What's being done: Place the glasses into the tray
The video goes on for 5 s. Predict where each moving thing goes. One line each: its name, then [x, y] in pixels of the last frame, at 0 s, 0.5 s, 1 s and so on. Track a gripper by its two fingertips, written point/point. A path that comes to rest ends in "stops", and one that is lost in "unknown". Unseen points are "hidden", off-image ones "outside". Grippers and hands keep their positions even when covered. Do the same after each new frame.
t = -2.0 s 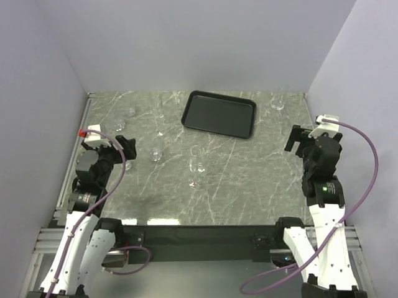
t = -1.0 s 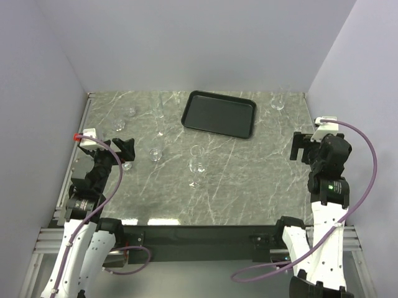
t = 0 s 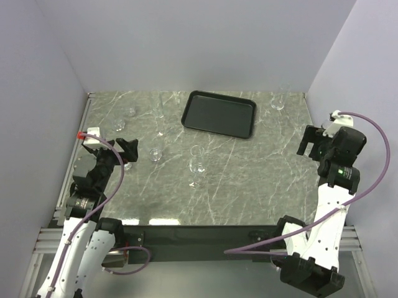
clear champagne flute: [318, 138] [318, 138] [318, 138] [318, 138] [318, 138] [318, 138] [318, 138] [318, 139] [305, 141] [275, 139] [253, 117]
robot's left gripper: [114, 141]/[136, 140] [118, 143]/[141, 142] [126, 145]/[147, 145] stops
robot's right gripper: [302, 143]/[327, 149] [313, 138]/[335, 147] [325, 136]/[348, 146] [321, 133]/[343, 142] [318, 125]/[339, 133] [317, 124]/[338, 131] [318, 124]/[334, 129] [320, 124]/[333, 128] [307, 126]/[321, 127] [269, 126]/[282, 124] [249, 104]/[261, 101]

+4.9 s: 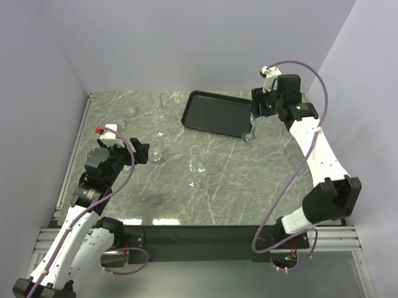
clear champagne flute: [255, 120] [239, 101] [230, 93] [229, 89] stops
robot's right gripper: [252, 109]/[264, 106] [233, 89]/[244, 86] [225, 84]/[236, 81] [224, 80]/[235, 77] [224, 79]/[235, 76] [224, 79]/[235, 76] [223, 78]/[239, 74] [223, 78]/[240, 74] [227, 73]/[245, 68] [234, 113]/[250, 105] [250, 148]/[267, 136]

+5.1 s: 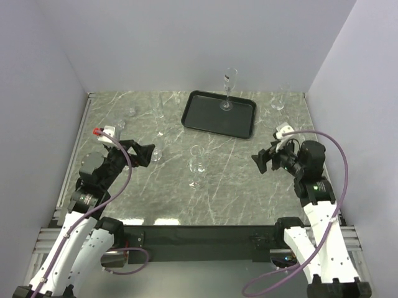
clear stemmed wine glass: [197, 166] [197, 166] [197, 166] [197, 166] [197, 166] [197, 166] [197, 165] [198, 161] [199, 158] [204, 130] [203, 102]
robot's left gripper: [133, 141]/[154, 145] [143, 147]/[160, 154] [161, 154]/[172, 169] [171, 155]/[181, 176] [183, 149]/[192, 170] [193, 143]/[202, 164] [198, 146]/[207, 162] [201, 148]/[207, 158] [202, 141]/[209, 151] [205, 111]/[214, 119] [202, 82]/[212, 87]
robot's right gripper: [252, 155]/[270, 143] [255, 163]/[272, 150] [256, 164]/[273, 151] stops

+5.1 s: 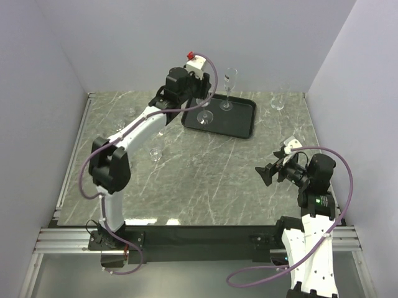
clear stemmed wine glass: [203, 98] [202, 88] [201, 84] stops
robot's left gripper: [201, 80]/[211, 85] [199, 69]/[210, 73] [198, 69]/[208, 72] [197, 67]/[207, 70] [197, 68]/[207, 71] [196, 68]/[207, 70] [196, 68]/[208, 70] [195, 68]/[209, 71] [194, 69]/[210, 73] [189, 57]/[209, 62] [174, 71]/[196, 78]

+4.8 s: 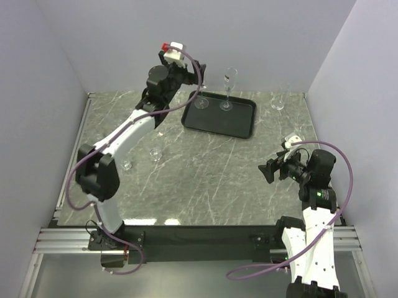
clear stemmed wine glass: [278, 102] [278, 102] [278, 102] [278, 102] [278, 102] [278, 102] [278, 102] [278, 103] [276, 100] [266, 94] [257, 90]
robot's left gripper: [184, 59]/[205, 65] [153, 86]/[176, 94] [125, 134]/[149, 140] [120, 141]/[144, 144] stops
robot's right gripper: [259, 165]/[276, 154] [261, 162]/[278, 151] [270, 133]/[289, 127] [280, 104]/[300, 107] [276, 88]/[295, 94] [274, 86]/[292, 91] [277, 88]/[291, 92] [278, 89]/[289, 91] [277, 87]/[289, 90] [267, 81]/[279, 83] [257, 76]/[269, 77]

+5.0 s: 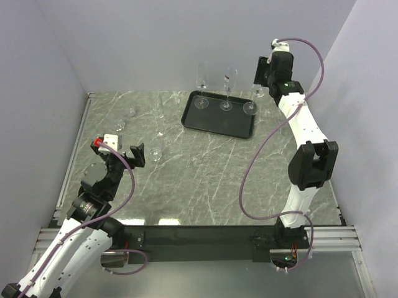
clear stemmed wine glass: [257, 90] [251, 90] [248, 90] stops
robot's left gripper: [118, 140]/[143, 143] [119, 140]/[143, 143] [120, 141]/[144, 144] [120, 141]/[145, 144] [120, 141]/[145, 144] [120, 141]/[145, 144] [120, 141]/[144, 144] [121, 141]/[145, 145] [132, 140]/[154, 144] [138, 122]/[159, 123] [143, 104]/[162, 103]
robot's right gripper: [257, 76]/[268, 77] [248, 77]/[260, 78] [246, 78]/[257, 79] [244, 78]/[255, 78] [244, 78]/[255, 78] [243, 75]/[256, 76] [241, 73]/[259, 73] [247, 82]/[267, 78] [246, 129]/[263, 118] [256, 147]/[273, 138] [255, 149]/[270, 139]

